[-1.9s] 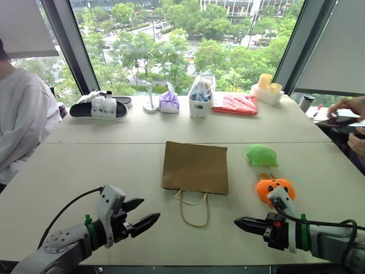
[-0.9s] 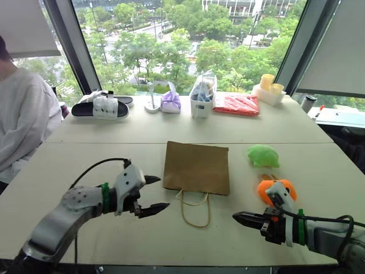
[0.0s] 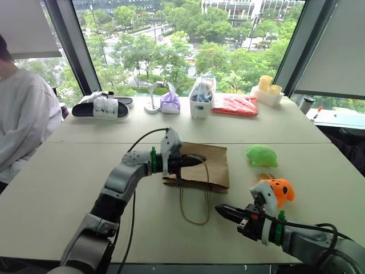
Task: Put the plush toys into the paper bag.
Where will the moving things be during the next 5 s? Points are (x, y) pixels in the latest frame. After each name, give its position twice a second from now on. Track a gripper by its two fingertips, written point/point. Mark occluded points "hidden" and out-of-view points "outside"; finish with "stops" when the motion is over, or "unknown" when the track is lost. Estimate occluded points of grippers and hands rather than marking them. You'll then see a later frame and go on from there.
brown paper bag: (196, 169) (199, 168) (202, 168) (201, 165) (201, 163) (203, 162) (206, 165) (207, 165) stops
orange plush toy: (275, 190) (270, 188) (268, 188) (267, 188) (267, 188) (268, 188) (269, 188) (269, 187) (269, 177) (234, 180) (220, 171)
green plush toy: (262, 156) (257, 154) (255, 154) (254, 154) (254, 154) (254, 154) (256, 154) stops
left gripper: (206, 158)/(206, 160) (216, 143)/(216, 145) (226, 135)/(226, 136) (233, 122)/(233, 124) (224, 120)/(225, 122) (221, 122)/(221, 124) (225, 125)/(226, 126) (227, 126)/(227, 128) (226, 126)/(227, 128) (232, 120)/(232, 122) (232, 120)/(233, 122)
right gripper: (214, 208)/(217, 206) (204, 183)/(206, 181) (198, 173)/(200, 171) (195, 171)/(197, 169) (196, 173)/(198, 171) (219, 176)/(227, 174) (261, 179)/(283, 178) (267, 186)/(278, 183) (269, 177)/(274, 175) (234, 181)/(238, 177) (218, 170)/(223, 166)

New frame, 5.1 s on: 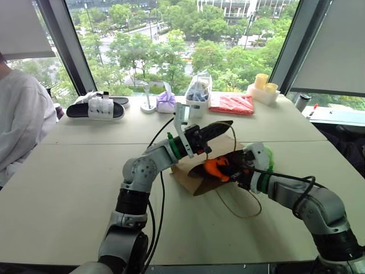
orange plush toy: (218, 169) (205, 160) (201, 162) (201, 162) (202, 161) (204, 160) (204, 160) (199, 156) stops
green plush toy: (258, 154) (258, 154) (254, 154) (254, 154) (263, 159) (251, 166) (224, 156) (221, 161) (220, 161) (221, 163) (222, 157)
left gripper: (232, 120)/(233, 122) (210, 106)/(211, 108) (215, 109)/(216, 111) (213, 111)/(214, 113) (214, 106)/(215, 108) (217, 103)/(218, 104) (218, 100)/(219, 102) (211, 98)/(212, 99) (211, 98)/(212, 100) (212, 100)/(214, 102) (209, 96)/(210, 97)
right gripper: (217, 167)/(221, 163) (217, 164)/(224, 154) (266, 134)/(287, 135) (246, 151)/(253, 146) (255, 155)/(261, 152) (245, 161)/(249, 159) (220, 153)/(226, 149) (218, 163)/(230, 154) (243, 184)/(248, 181) (251, 189)/(253, 189) (255, 165)/(257, 165)

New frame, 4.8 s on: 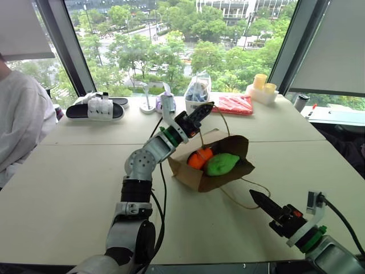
brown paper bag: (211, 161) (211, 152) (216, 164) (216, 164) (216, 165) (217, 166) stops
green plush toy: (222, 164) (222, 146) (221, 155) (222, 155) stops
left gripper: (213, 102)/(214, 103) (201, 87)/(203, 88) (198, 106)/(201, 107) (177, 120)/(179, 121) (168, 132)/(170, 133) (173, 137)/(175, 138) (173, 146)/(178, 150) (177, 162)/(187, 175) (182, 165)/(191, 184) (179, 163)/(188, 181) (191, 166)/(200, 183)
right gripper: (249, 190)/(252, 190) (263, 127)/(265, 126) (247, 131)/(249, 129) (251, 146)/(254, 143) (253, 155)/(255, 152) (254, 154)/(255, 151) (240, 165)/(241, 163) (210, 181)/(212, 179) (205, 174)/(207, 173) (201, 174)/(203, 172) (198, 173)/(200, 172)

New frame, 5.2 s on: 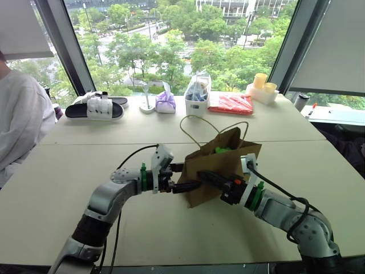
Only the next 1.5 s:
brown paper bag: (220, 167) (230, 157) (232, 163) (231, 166)
green plush toy: (224, 158) (234, 147) (239, 156) (236, 160)
left gripper: (193, 167)/(202, 183) (204, 160)/(208, 165) (206, 162)/(209, 163) (200, 154)/(204, 168)
right gripper: (197, 173)/(199, 171) (212, 174)/(214, 173) (225, 182)/(227, 181) (224, 187)/(226, 186)

